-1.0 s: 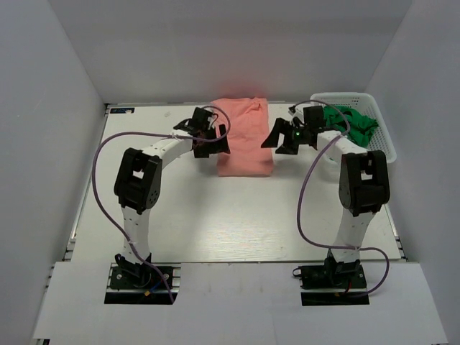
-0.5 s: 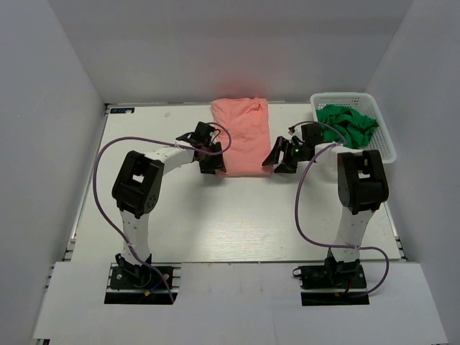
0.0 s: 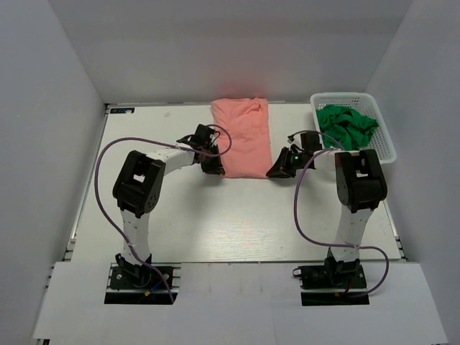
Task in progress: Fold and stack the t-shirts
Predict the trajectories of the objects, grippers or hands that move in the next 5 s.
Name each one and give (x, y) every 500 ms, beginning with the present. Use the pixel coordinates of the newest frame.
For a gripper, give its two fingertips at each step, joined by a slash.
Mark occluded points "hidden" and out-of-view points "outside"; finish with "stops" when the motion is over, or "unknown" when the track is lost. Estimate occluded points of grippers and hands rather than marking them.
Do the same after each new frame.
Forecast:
pink t-shirt: (243, 138) (243, 155) (241, 165) (236, 168) (232, 163) stops
robot's left gripper: (222, 173)/(224, 173) (220, 195)/(220, 195) (217, 177)/(217, 177) (210, 165)/(210, 165) (206, 149)/(206, 149) (206, 146)/(206, 146) (191, 134)/(210, 121) (212, 144)/(230, 134) (208, 161)/(225, 151) (196, 155)/(216, 146) (204, 171)/(217, 166)
robot's right gripper: (267, 175)/(268, 175) (272, 192)/(272, 192) (276, 172)/(276, 172) (269, 154)/(269, 154) (262, 136)/(262, 136) (258, 134)/(258, 134) (253, 121)/(264, 130) (241, 138)/(251, 145) (243, 152)/(253, 159) (253, 138)/(266, 141) (269, 152)/(287, 156)

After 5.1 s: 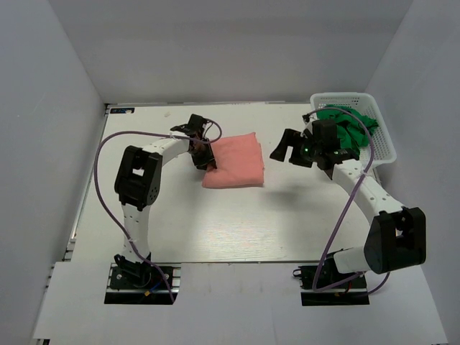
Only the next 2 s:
pink t-shirt: (234, 161) (215, 153) (164, 136) (141, 130) (137, 131)
robot's left gripper: (210, 169)/(216, 167) (196, 149)/(197, 149) (142, 132)/(143, 132) (117, 126)/(119, 126) (102, 123)/(125, 120)
robot's right gripper: (271, 155)/(289, 159) (279, 156)/(298, 161) (281, 155)/(300, 159) stops

